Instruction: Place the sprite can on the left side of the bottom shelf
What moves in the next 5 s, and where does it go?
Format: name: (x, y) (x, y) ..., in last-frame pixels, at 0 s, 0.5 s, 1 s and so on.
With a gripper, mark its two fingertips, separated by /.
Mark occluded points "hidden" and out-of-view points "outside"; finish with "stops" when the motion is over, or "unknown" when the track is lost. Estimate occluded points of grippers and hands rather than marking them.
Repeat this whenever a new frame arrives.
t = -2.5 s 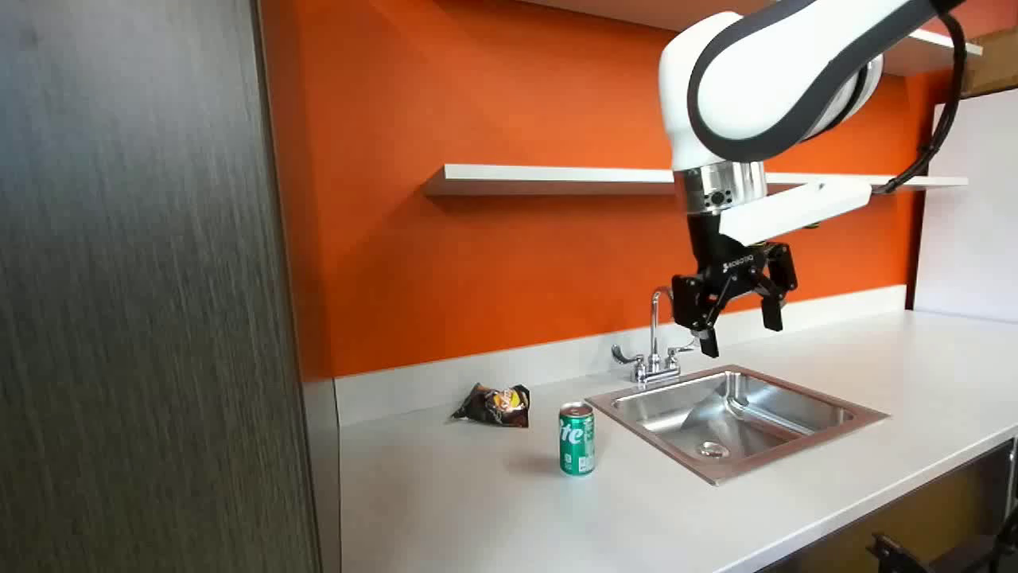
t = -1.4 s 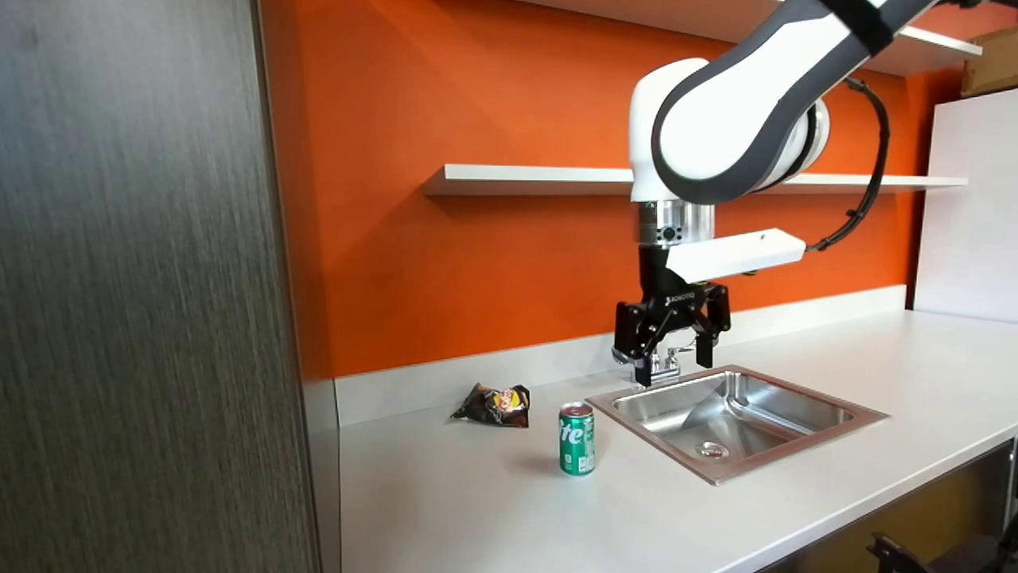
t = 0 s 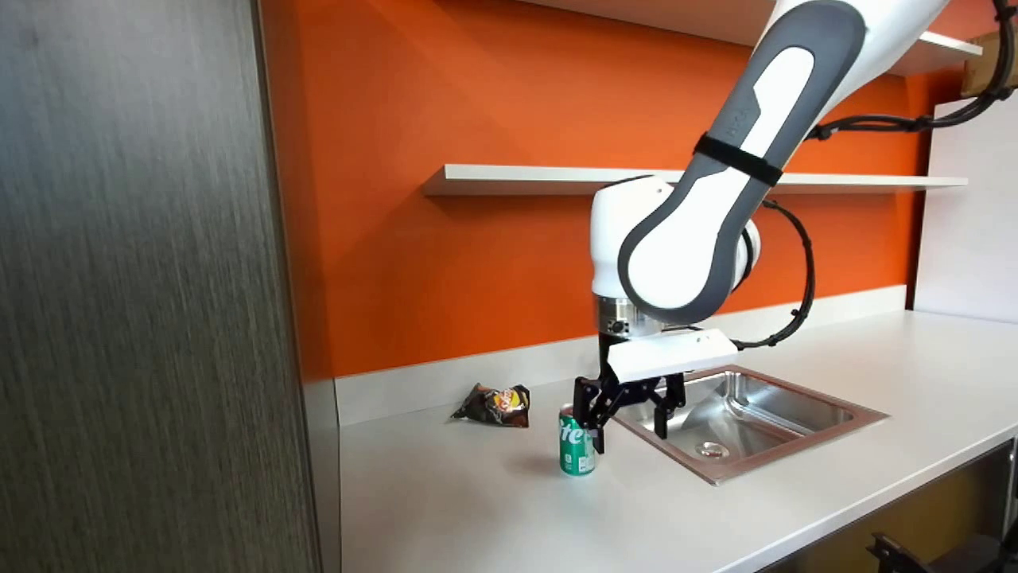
gripper: (657, 433)/(602, 448) (643, 442)/(590, 455) (630, 443)/(578, 454) (621, 441)/(569, 449) (614, 432)/(561, 433) (610, 425)/(558, 425) (607, 424)/(554, 425) (606, 423)/(554, 424) (604, 420)/(552, 422) (594, 427)/(556, 428) (591, 426)/(557, 427)

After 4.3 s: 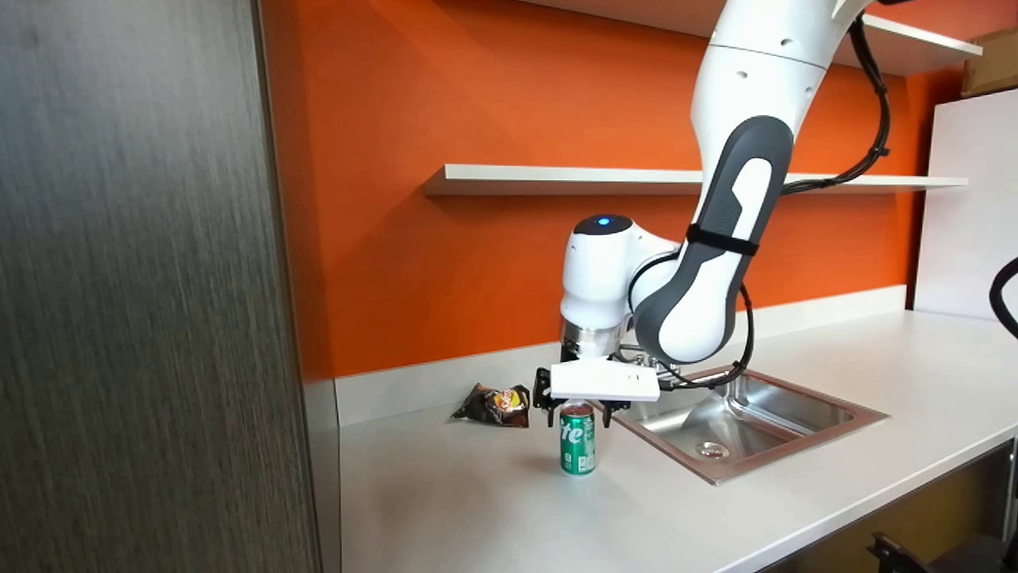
green Sprite can: (577, 439) (576, 436) (587, 431) (599, 424) (606, 387) (622, 319) (621, 238) (603, 157) (589, 91) (567, 85) (545, 109)
gripper: (602, 422)/(551, 423) (591, 427)/(557, 428) (595, 425)/(561, 427) (613, 412)/(578, 416) (622, 371)/(586, 378) (642, 304)/(604, 312) (639, 220)/(600, 226) (624, 140)/(583, 142) (612, 76)/(572, 74) (589, 68)/(553, 66) (564, 97)/(531, 95)

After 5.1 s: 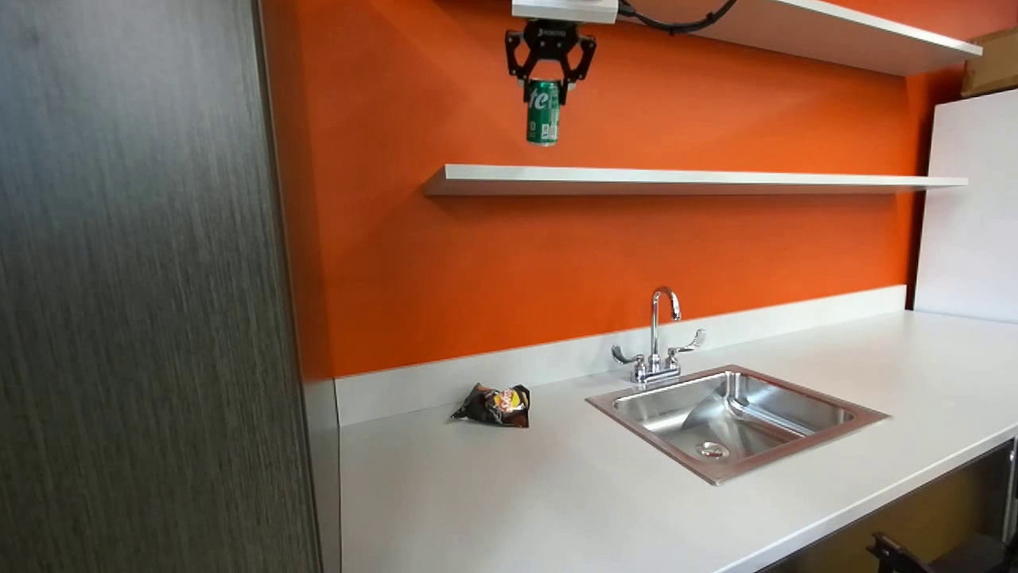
green Sprite can: (542, 113) (527, 123) (524, 129) (522, 134) (523, 138) stops
gripper: (561, 101)/(528, 99) (544, 113)/(512, 111) (541, 116)/(511, 114) (537, 125)/(508, 123) (538, 130)/(509, 128) (539, 133)/(510, 131) (548, 129)/(505, 127) (551, 126)/(507, 124) (567, 114)/(521, 115) (588, 111)/(540, 118) (630, 119)/(580, 132)

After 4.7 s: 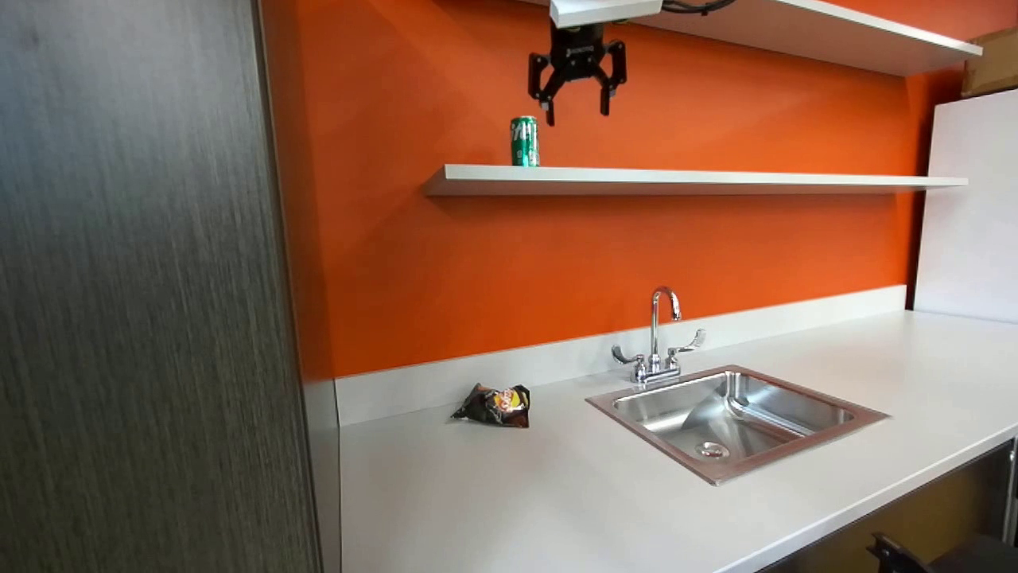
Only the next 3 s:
gripper: (602, 113)/(554, 124) (656, 133)/(604, 149) (697, 205)/(647, 228) (717, 280)/(670, 307) (685, 328)/(637, 347) (658, 348)/(614, 366) (655, 362)/(613, 382)

